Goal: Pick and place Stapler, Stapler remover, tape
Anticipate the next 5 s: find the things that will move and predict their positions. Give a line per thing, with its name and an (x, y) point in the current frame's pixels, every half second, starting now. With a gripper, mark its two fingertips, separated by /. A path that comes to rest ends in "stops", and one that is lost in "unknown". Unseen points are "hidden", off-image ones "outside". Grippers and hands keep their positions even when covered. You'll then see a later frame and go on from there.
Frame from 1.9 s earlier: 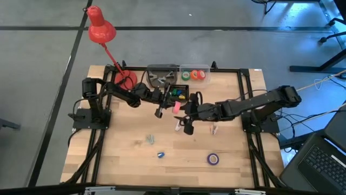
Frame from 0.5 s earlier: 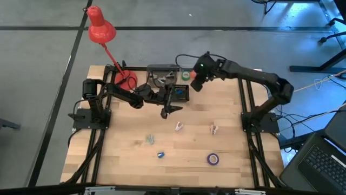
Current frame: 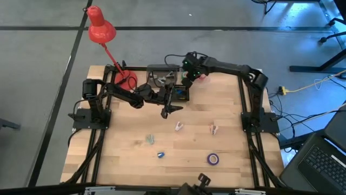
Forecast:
robot's left gripper: (186, 98)/(184, 107) (186, 98)/(184, 107) (186, 99)/(184, 108) (181, 100)/(178, 110) (164, 102)/(166, 111) (156, 110)/(158, 119) (154, 99)/(159, 106) (156, 96)/(161, 103) stops
robot's right gripper: (189, 77)/(190, 76) (190, 81)/(190, 80) (189, 82)/(193, 76) (207, 107)/(211, 101) (196, 133)/(196, 126) (193, 133)/(192, 126) (186, 128)/(185, 120) (181, 125)/(180, 118) (189, 130)/(187, 122) (185, 131)/(184, 125) (183, 131)/(182, 127)

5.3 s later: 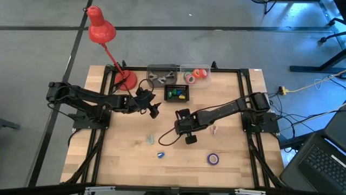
robot's left gripper: (156, 96)/(161, 103) (152, 89)/(158, 97) (142, 88)/(149, 95) (142, 87)/(149, 94) (143, 87)/(149, 94) (143, 88)/(149, 96) (146, 92)/(151, 100) (146, 92)/(151, 100) (145, 90)/(151, 97) (145, 86)/(150, 94) (144, 85)/(150, 92)
robot's right gripper: (182, 128)/(182, 127) (183, 115)/(183, 115) (166, 79)/(166, 79) (167, 72)/(167, 72) (169, 74)/(170, 71) (171, 83)/(171, 79) (184, 129)/(183, 126) (202, 146)/(202, 145) (215, 149)/(216, 146) (214, 155)/(216, 149) (213, 157)/(216, 152)

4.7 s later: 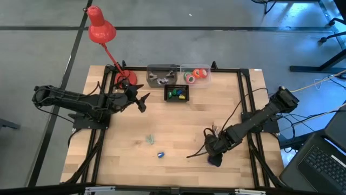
purple tape roll: (213, 159) hidden hidden hidden hidden (198, 70) hidden hidden hidden (198, 81) (198, 81)
robot's left gripper: (144, 85)/(150, 93) (144, 84)/(150, 92) (145, 85)/(151, 92) (146, 86)/(151, 93) (146, 86)/(152, 94) (146, 86)/(151, 94) (146, 86)/(151, 93) (146, 86)/(151, 94) (146, 86)/(151, 94) (153, 102)/(155, 111) (159, 130)/(159, 138)
robot's right gripper: (214, 156)/(216, 151) (214, 158)/(217, 153) (207, 152)/(207, 151) (197, 119)/(197, 117) (198, 87)/(198, 86) (201, 67)/(202, 66) (201, 74)/(201, 73) (200, 75)/(203, 71) (196, 76)/(201, 69) (192, 118)/(192, 110) (191, 121)/(192, 112)

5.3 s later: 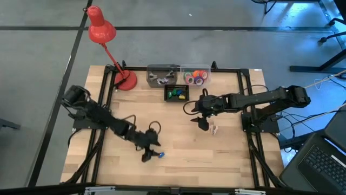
blue mini stapler: (161, 155) (161, 155) hidden hidden hidden hidden (157, 125) stops
robot's left gripper: (161, 145)/(160, 154) (164, 152)/(165, 160) (162, 155)/(162, 156) (168, 148)/(168, 149) (162, 130)/(162, 131) (158, 121)/(158, 130) (150, 128)/(148, 137) (148, 134)/(145, 142) (147, 136)/(143, 143) (147, 136)/(146, 138) (147, 127)/(146, 128)

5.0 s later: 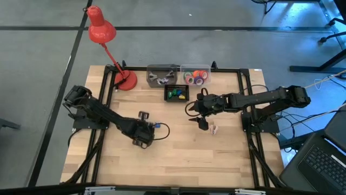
robot's left gripper: (147, 127)/(146, 128) (156, 87)/(156, 88) (157, 70)/(159, 75) (158, 75)/(160, 82) (156, 98)/(157, 105) (158, 114)/(158, 121) (160, 120)/(159, 127) (159, 120)/(157, 128) (157, 123)/(156, 124) (168, 97)/(168, 98) (171, 90)/(171, 91)
robot's right gripper: (189, 120)/(189, 111) (188, 119)/(188, 110) (188, 117)/(188, 108) (189, 118)/(189, 108) (189, 118)/(189, 108) (189, 118)/(189, 108) (189, 118)/(189, 108) (188, 117)/(188, 108) (188, 117)/(188, 108) (187, 115)/(188, 106) (192, 98)/(198, 90)

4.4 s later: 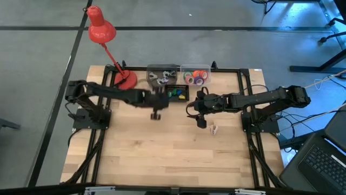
pale pink staple remover: (214, 129) (214, 129) (214, 129) (214, 129) (214, 129) (214, 129) (214, 129) (214, 129) (214, 129) (212, 128) (210, 121)
robot's left gripper: (163, 104)/(163, 105) (171, 88)/(171, 89) (173, 94)/(173, 95) (172, 87)/(173, 95) (175, 84)/(177, 94) (159, 91)/(160, 101) (156, 90)/(157, 101) (155, 87)/(157, 98) stops
robot's right gripper: (187, 117)/(188, 107) (191, 100)/(196, 91) (193, 98)/(198, 90) (193, 99)/(198, 91) (213, 103)/(220, 98) (216, 118)/(224, 115) (215, 128)/(223, 125) (214, 130)/(221, 128) (212, 130)/(217, 129) (215, 128)/(215, 128) (213, 121)/(213, 121)

